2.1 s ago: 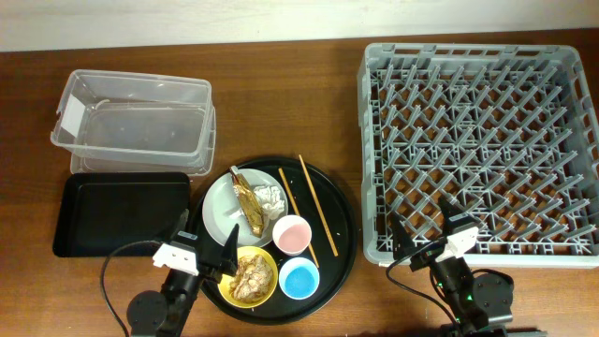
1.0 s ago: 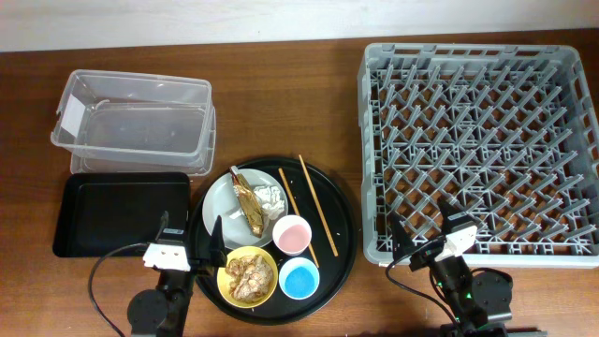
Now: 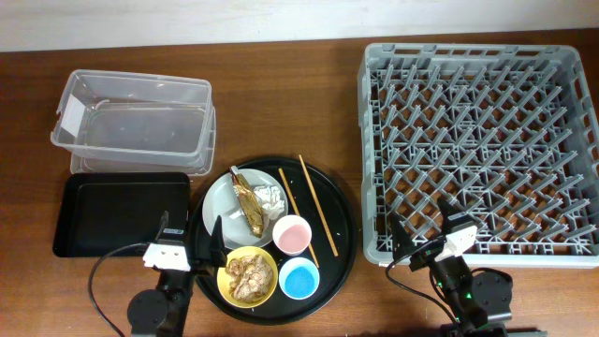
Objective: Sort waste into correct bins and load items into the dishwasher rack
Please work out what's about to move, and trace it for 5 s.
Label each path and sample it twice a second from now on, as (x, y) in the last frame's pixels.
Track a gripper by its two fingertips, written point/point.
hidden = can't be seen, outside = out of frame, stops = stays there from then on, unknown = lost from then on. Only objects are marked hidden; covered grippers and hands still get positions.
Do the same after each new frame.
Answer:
pink cup: (292, 235) (292, 235) (292, 235) (292, 235) (292, 235) (292, 235) (292, 235) (294, 233) (309, 233) (324, 232) (377, 207)
robot's left gripper: (169, 214)/(218, 218) (169, 214)/(218, 218) (169, 214)/(218, 218) (169, 214)/(218, 218) (169, 214)/(218, 218) (161, 212)/(212, 214) (176, 205)/(230, 223) (270, 229)/(294, 235) (267, 195)/(267, 195) (303, 223)/(303, 223) (279, 215)/(303, 233)
robot's right gripper: (393, 215)/(437, 199) (393, 215)/(437, 199) (393, 215)/(437, 199) (393, 215)/(437, 199) (393, 215)/(437, 199) (393, 214)/(437, 198) (396, 232)/(438, 209) (385, 246)/(421, 231) (383, 245)/(416, 228) (320, 266)/(317, 235) (414, 218)/(439, 221)

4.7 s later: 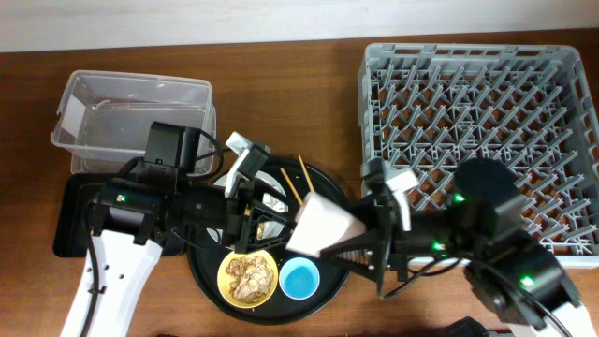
pink cup: (326, 228) (411, 193) (420, 204) stops
blue cup: (299, 278) (299, 278) (299, 278) hidden hidden hidden (457, 181) (477, 201) (474, 205) stops
yellow bowl: (247, 277) (247, 277) (247, 277) (247, 277) (250, 279) (253, 281) (256, 282) (256, 282) (261, 285) (264, 284) (227, 241)
beige food scraps: (249, 278) (249, 278) (249, 278) (249, 278) (251, 280) (255, 282) (256, 284) (256, 284) (262, 287) (268, 290) (193, 218)
gold wrapper: (248, 202) (248, 202) (248, 202) (248, 202) hidden hidden hidden hidden hidden (244, 213) (245, 214)
grey plate: (245, 210) (245, 210) (245, 210) (245, 210) (246, 211) (247, 212) (247, 213) (247, 213) (245, 218) stops
robot's left gripper: (303, 213)/(304, 230) (275, 216)/(301, 233) (272, 222)/(302, 241) (309, 269)/(320, 274) (316, 224)/(316, 224) (325, 228)/(325, 228) (307, 202)/(327, 233) (281, 202)/(316, 223) (274, 263)/(297, 271) (280, 272)/(301, 275) (270, 246)/(270, 246)
robot's right gripper: (323, 253)/(325, 227) (422, 195)/(449, 200) (406, 189)/(450, 196) (423, 222)/(473, 224) (400, 244)/(441, 239) (340, 234)/(334, 202) (468, 190)/(491, 200) (462, 192)/(491, 208) (440, 208)/(481, 213) stops

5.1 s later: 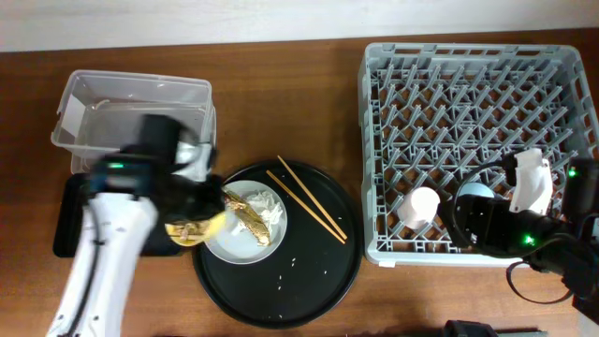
yellow bowl: (195, 214) (142, 178) (176, 186) (257, 264) (276, 281) stops
beige food scraps: (193, 218) (139, 215) stops
gold wrapper: (246, 215) (246, 215) (246, 215) (246, 215) (246, 215) (210, 169) (187, 144) (180, 140) (174, 137) stops
crumpled white tissue: (257, 212) (257, 212) (257, 212) (257, 212) (257, 212) (250, 218) (224, 200) (187, 163) (152, 131) (146, 129) (146, 129)
small crumpled white tissue: (265, 204) (265, 204) (265, 204) (265, 204) (267, 205) (260, 207) (236, 186) (202, 148) (182, 119) (191, 120) (191, 120)
robot's left gripper: (233, 213)/(233, 213) (144, 167)/(144, 167) (169, 180)/(169, 180) (280, 284)/(280, 284) (249, 225)/(287, 227) (239, 187)/(239, 187) (170, 128)/(194, 118) (258, 230)/(258, 230) (140, 113)/(187, 102) (113, 260)/(181, 256) (189, 215)/(239, 239)

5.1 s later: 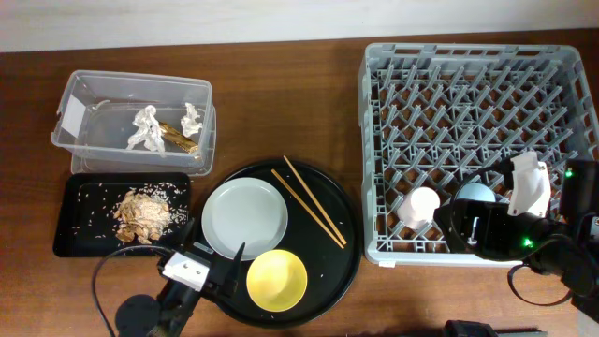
yellow bowl: (276, 280) (276, 280) (276, 280) (276, 280) (276, 280) (276, 280) (278, 279) (360, 207) (469, 112) (459, 135) (448, 143)
robot's left gripper: (193, 219)/(242, 244) (205, 218)/(250, 243) stops
robot's right gripper: (435, 215)/(486, 219) (435, 215)/(486, 219) (435, 215)/(486, 219) (435, 215)/(486, 219) (435, 215)/(486, 219) (437, 203)/(487, 207) (297, 264)/(332, 247) (336, 221)/(336, 221) (501, 122)/(501, 122) (438, 135)/(459, 127) (324, 186)/(354, 175)

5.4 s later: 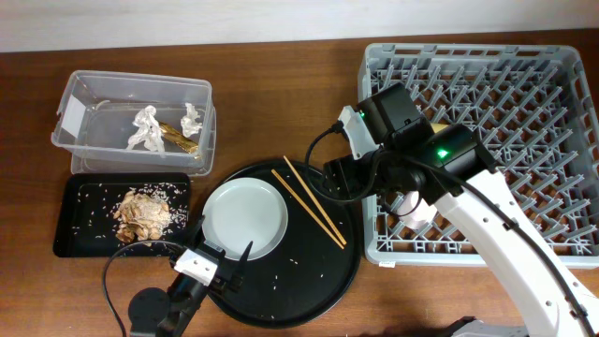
grey plate: (244, 219) (244, 219) (244, 219) (324, 153) hidden (494, 124) stops
wooden chopstick: (314, 200) (314, 200) (314, 200) (308, 196) (304, 194) (304, 194) (304, 194) (304, 194) (304, 194) (304, 194) (311, 198)
robot's right gripper: (322, 186)/(354, 175) (312, 186)/(355, 171) (310, 187)/(343, 181) (289, 222)/(289, 222) (552, 101)/(552, 101) (379, 125)/(419, 108) (287, 204)/(319, 188) (287, 204)/(319, 188) (287, 204)/(319, 189) (293, 199)/(317, 187) (300, 212)/(301, 212)

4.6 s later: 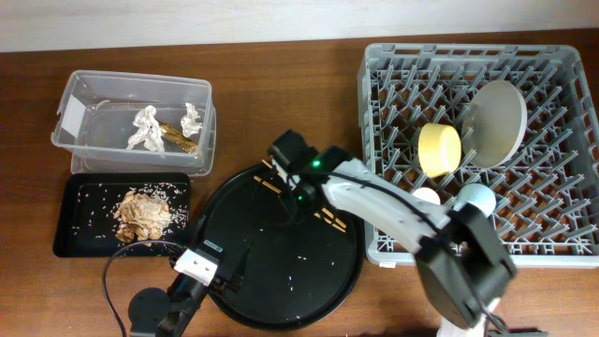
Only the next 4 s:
wooden chopstick: (299, 204) (304, 205) (345, 173) (378, 148) stops
wooden chopstick: (304, 194) (313, 198) (314, 197) (333, 179) (380, 127) (372, 131) (379, 148) stops
robot's right gripper: (292, 210)/(308, 200) (302, 205)/(302, 205) (323, 165)/(348, 159) (336, 170)/(337, 170) (381, 142)/(382, 142) (372, 144)/(373, 144) (407, 150)/(445, 141) (457, 226)/(524, 211) (405, 211)/(452, 196)

